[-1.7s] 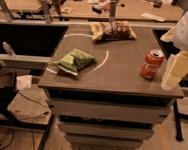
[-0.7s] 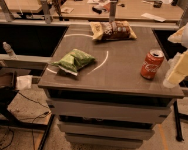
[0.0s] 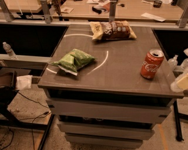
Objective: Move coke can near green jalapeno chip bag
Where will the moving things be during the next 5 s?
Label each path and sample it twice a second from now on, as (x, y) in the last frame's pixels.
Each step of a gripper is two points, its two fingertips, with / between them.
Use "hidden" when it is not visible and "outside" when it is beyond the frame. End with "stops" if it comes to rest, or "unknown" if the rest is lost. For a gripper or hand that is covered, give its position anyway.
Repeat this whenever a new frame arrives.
robot gripper with yellow fingers: (173, 88)/(185, 51) (178, 91)/(187, 57) (181, 94)/(187, 62) (183, 95)/(187, 64) (184, 94)/(187, 64) (184, 95)/(187, 66) (183, 97)/(187, 68) (181, 98)/(187, 69) (181, 95)/(187, 67) (179, 94)/(187, 66) (170, 92)/(187, 65)

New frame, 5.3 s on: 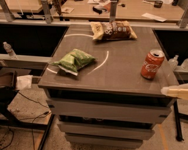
red coke can: (152, 64) (152, 64) (152, 64) (151, 64) (147, 62) (144, 60) (144, 58) (139, 56) (135, 50) (130, 42) (125, 35)
robot gripper with yellow fingers: (162, 91)/(187, 64) (151, 88)/(175, 62) (142, 83)/(166, 57) (136, 75)/(157, 52) (134, 65)/(150, 50) (134, 59)/(146, 49) (134, 56)/(145, 47) (130, 54)/(141, 45) (126, 48)/(137, 39) (121, 40)/(132, 32) (117, 33)/(127, 25)

